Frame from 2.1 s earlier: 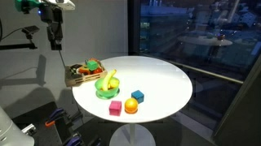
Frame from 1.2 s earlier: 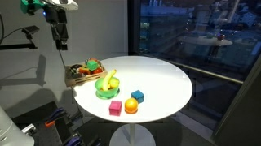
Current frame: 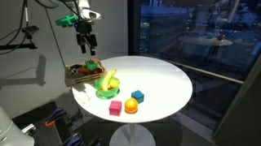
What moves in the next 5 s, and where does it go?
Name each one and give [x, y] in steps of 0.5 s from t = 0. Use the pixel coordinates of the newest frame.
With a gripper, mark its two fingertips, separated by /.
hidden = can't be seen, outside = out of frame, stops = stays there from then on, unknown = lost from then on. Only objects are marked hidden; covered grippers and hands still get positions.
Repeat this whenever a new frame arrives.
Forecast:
gripper: [93, 55]/[85, 54] [100, 58]/[91, 56] [100, 58]/[91, 56] [104, 59]/[95, 57] [109, 63]/[100, 61] [113, 67]/[103, 65] [115, 69]/[105, 67] [116, 72]/[106, 70] [116, 75]/[106, 72] [115, 76]/[109, 74] [115, 74]/[111, 73]

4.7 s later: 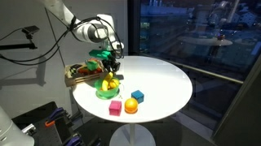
yellow banana: [107, 81] [108, 78] [103, 75] [99, 72] [95, 71] [92, 71] [94, 76] [97, 82] [98, 83] stops
gripper: [115, 76]/[110, 75] [115, 73]/[111, 72] [111, 69]/[108, 68] [107, 67]/[103, 66] [102, 66]/[99, 65] [100, 67]/[97, 66] [102, 71]/[99, 69] [105, 72]/[100, 69] [108, 69]/[102, 65] [111, 67]/[105, 63] [120, 71]/[113, 66]

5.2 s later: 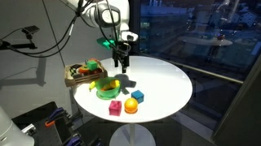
orange: [131, 105] [131, 105] [131, 105] [131, 105] [131, 105] [131, 105] [131, 105] [131, 105] [131, 105] [130, 103] [130, 100]
gripper: [124, 73]/[117, 68] [130, 80]/[122, 74] [135, 88]/[126, 82] [135, 89]/[126, 83] [135, 91]/[126, 85] [135, 98]/[126, 91] [135, 102]/[127, 94] [135, 106]/[127, 97] [135, 109]/[127, 100] [135, 109]/[128, 101] [135, 104]/[128, 97]

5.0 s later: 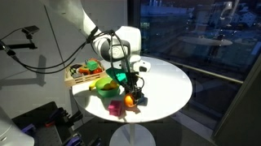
orange: [130, 100] [128, 91] [121, 84] [113, 82] [108, 83] [105, 87] stops
gripper: [135, 104]/[128, 97] [133, 94]/[126, 88] [126, 86]/[119, 81] [117, 83]/[110, 78] [114, 83]/[106, 78] [115, 84]/[106, 78] [118, 87]/[109, 80] [123, 90]/[113, 84] [125, 92]/[115, 86] [126, 93]/[116, 88] [128, 93]/[119, 87]

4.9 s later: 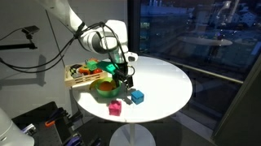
green bowl: [108, 88] [111, 88] [115, 89] [117, 89] stops
orange: [106, 87] [108, 88] [112, 88] [115, 88] stops
yellow lemon: [115, 84] [117, 84] [120, 85] [123, 85] stops
gripper: [128, 93]/[118, 87] [130, 94]/[121, 88] [135, 94]/[125, 88] [136, 94]/[127, 87] [137, 90]/[129, 83] [140, 90]/[132, 82] [142, 93]/[133, 86] [143, 97]/[135, 89] [144, 100]/[134, 93] [142, 100]/[136, 95] [142, 93]/[136, 89]

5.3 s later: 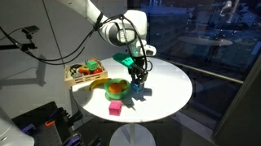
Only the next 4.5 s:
orange: [115, 88] [115, 88] [115, 88] [113, 88] [111, 89] stops
blue cube: [137, 86] [129, 79] [121, 76] [118, 77] [116, 79] [114, 81] stops
gripper: [140, 87]/[134, 82] [132, 79]/[126, 76] [123, 76]/[117, 72] [116, 77]/[110, 74] [115, 78]/[107, 75] [118, 79]/[108, 74] [119, 81]/[109, 75] [122, 85]/[112, 78] [127, 90]/[116, 83] [135, 96]/[121, 89]

